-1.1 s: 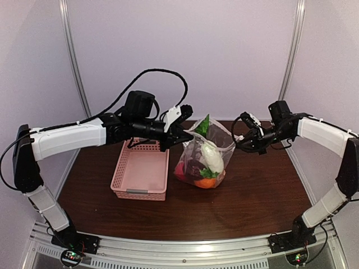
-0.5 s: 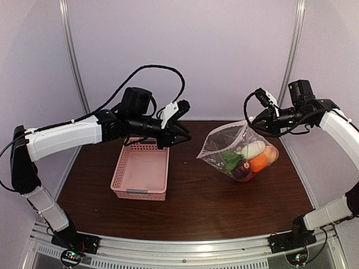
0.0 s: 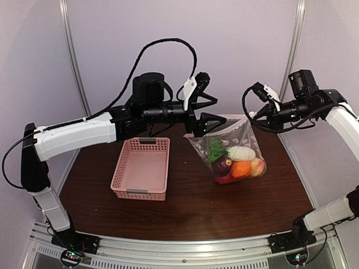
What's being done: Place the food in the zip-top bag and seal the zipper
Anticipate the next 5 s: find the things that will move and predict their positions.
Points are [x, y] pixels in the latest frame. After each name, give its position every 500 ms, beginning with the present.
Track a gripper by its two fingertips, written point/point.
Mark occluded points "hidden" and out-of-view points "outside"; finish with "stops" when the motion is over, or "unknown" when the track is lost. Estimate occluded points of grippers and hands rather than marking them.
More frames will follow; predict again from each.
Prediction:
clear zip-top bag: [231, 147] [229, 157] stops
orange fruit: [241, 169] [241, 177] [242, 178] [241, 179] [241, 179] [240, 180] [240, 180] [239, 179] stops
white radish with green leaves: [236, 153] [236, 161] [237, 162] [237, 163] [237, 163] [237, 164] [236, 163] stops
dark purple eggplant: [222, 166] [223, 175] [223, 176] [222, 177] [222, 177] [221, 178] [220, 177] stops
red fruit: [224, 177] [223, 187] stops
yellow-pink peach: [256, 166] [255, 174] [255, 175] [255, 175] [255, 176] [255, 177] [255, 177] [255, 176] stops
robot's left gripper: [216, 102]/[225, 121] [242, 115]/[250, 130] [245, 122]/[248, 129] [245, 125]/[246, 128] [243, 125]/[244, 127] [240, 128]/[240, 130] [237, 127]/[238, 129] [237, 118]/[239, 126] [241, 115]/[242, 120] [242, 119]/[243, 121] [238, 121]/[239, 122]
robot's right gripper: [250, 122]/[250, 122] [254, 128]/[254, 128] [254, 129]/[254, 129] [251, 134]/[252, 131] [248, 137]/[249, 130] [248, 128]/[249, 119] [245, 127]/[245, 124] [244, 126]/[244, 126] [244, 126]/[244, 126] [243, 126]/[243, 126] [246, 123]/[246, 123]

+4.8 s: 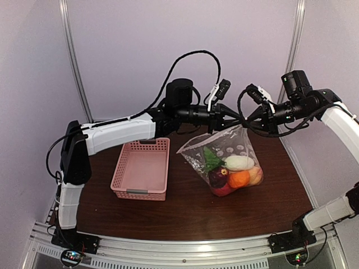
clear zip-top bag: [225, 160] [229, 153] [232, 146] [224, 156] [221, 159] [218, 160] [217, 159] [219, 155] [223, 152] [225, 148] [222, 126]
orange fruit: [238, 179] [241, 173] [242, 165] [235, 175] [228, 178] [223, 179] [223, 178] [225, 174] [233, 173] [236, 169] [226, 142]
white radish with green leaves: [234, 163] [236, 157] [237, 150] [233, 160] [230, 163] [226, 165] [226, 163] [227, 159] [232, 157] [234, 153] [226, 128]
dark purple eggplant: [218, 177] [222, 170] [224, 164] [214, 172] [208, 168] [203, 168] [203, 167] [206, 166] [214, 168] [217, 163] [210, 136]
red fruit: [222, 188] [223, 183] [225, 176] [220, 181] [211, 178] [208, 177] [207, 176] [208, 176] [214, 181] [217, 178] [207, 145]
yellow-pink peach: [254, 175] [255, 171] [253, 163] [251, 173] [244, 181] [239, 183] [239, 182] [241, 176] [246, 174] [247, 169] [237, 142]
robot's left gripper: [242, 120]/[242, 121] [226, 122]/[226, 124] [211, 128]/[211, 129] [197, 141]/[197, 143] [199, 132]/[199, 133] [198, 132]/[198, 133] [197, 130]/[198, 131] [197, 131]/[197, 132] [196, 129]/[197, 130] [192, 131]/[192, 132] [194, 97]/[195, 98]
robot's right gripper: [243, 125]/[243, 125] [251, 117]/[251, 117] [260, 111]/[260, 111] [263, 111]/[264, 107] [251, 138]/[248, 124] [245, 148]/[242, 136] [245, 154]/[241, 141] [237, 131]/[237, 131] [247, 119]/[247, 119] [248, 117]/[248, 117] [245, 93]/[245, 93]

